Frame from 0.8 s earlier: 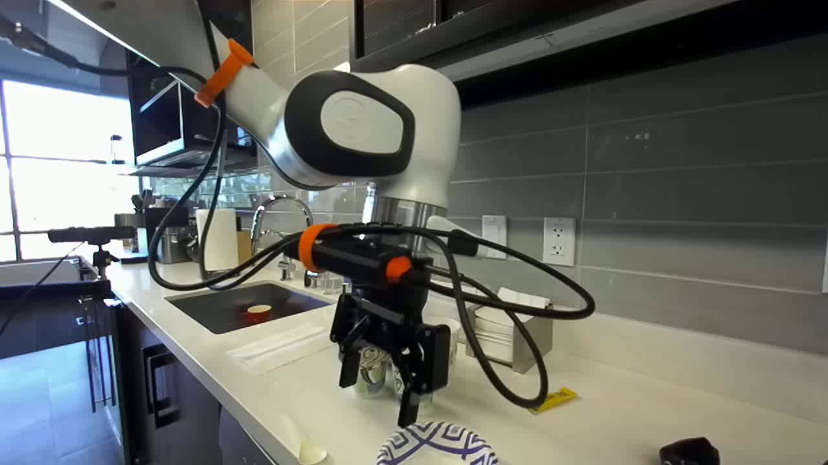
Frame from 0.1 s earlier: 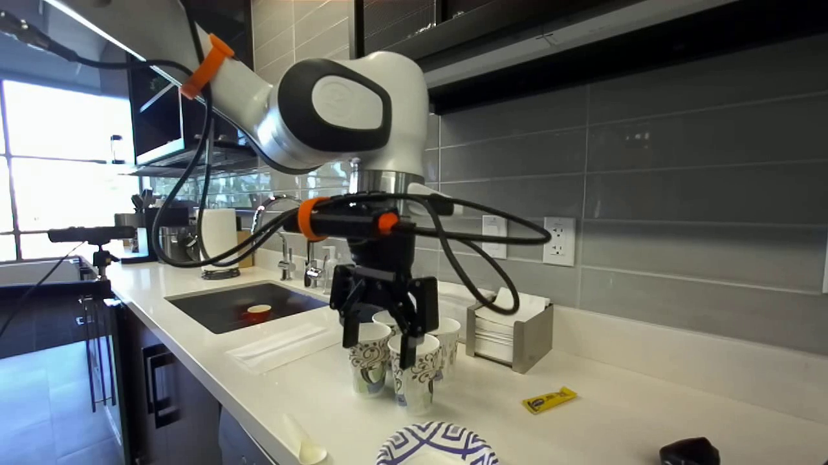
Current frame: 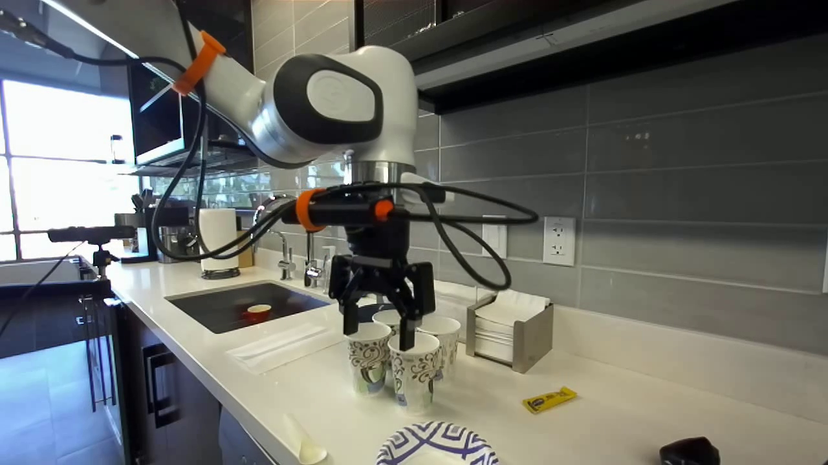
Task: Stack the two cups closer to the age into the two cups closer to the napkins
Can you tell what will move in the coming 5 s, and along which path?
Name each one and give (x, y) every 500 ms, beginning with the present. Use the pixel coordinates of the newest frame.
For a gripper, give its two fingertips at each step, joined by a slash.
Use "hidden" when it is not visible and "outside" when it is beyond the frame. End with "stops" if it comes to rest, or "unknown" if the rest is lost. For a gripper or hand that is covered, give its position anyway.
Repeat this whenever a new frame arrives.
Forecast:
patterned paper cup: (369, 359) (369, 359) (369, 359) (369, 359) (369, 359) (369, 359) (369, 359) (370, 360) (373, 363) (374, 348) (380, 305)
patterned paper cup: (414, 372) (414, 372) (414, 372) (414, 372) (414, 372) (414, 372) (413, 371) (411, 369) (411, 371) (414, 356) (420, 307)
gripper: (405, 350)/(353, 336) (400, 304)/(354, 300) (400, 307)/(354, 302) (400, 308)/(355, 304) (395, 324)/(354, 315) (401, 331)/(360, 322) (401, 339)/(369, 332) (391, 346)/(381, 343) (394, 345)/(393, 344) (393, 335)/(392, 335) (401, 278)/(399, 278)

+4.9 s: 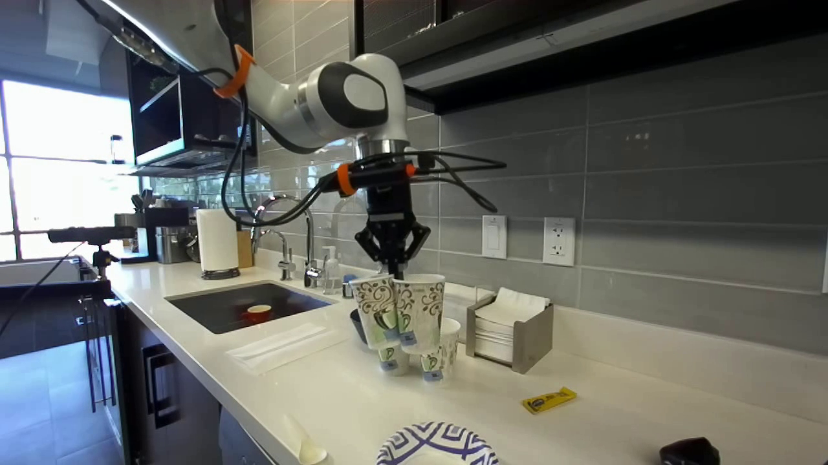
patterned paper cup: (378, 310) (391, 276) (391, 278) (391, 282) (392, 285) (393, 289) (393, 303) (393, 320) (393, 335) stops
patterned paper cup: (419, 313) (429, 274) (428, 277) (426, 283) (427, 287) (429, 291) (431, 292) (433, 293) (435, 299) (437, 342) (437, 342)
gripper: (399, 287)/(397, 287) (410, 250)/(408, 250) (406, 257)/(405, 257) (410, 263)/(408, 263) (409, 267)/(408, 267) (411, 272)/(409, 271) (416, 273)/(411, 273) (425, 278)/(405, 277) (420, 279)/(419, 279) (437, 277)/(416, 277) (448, 269)/(407, 271)

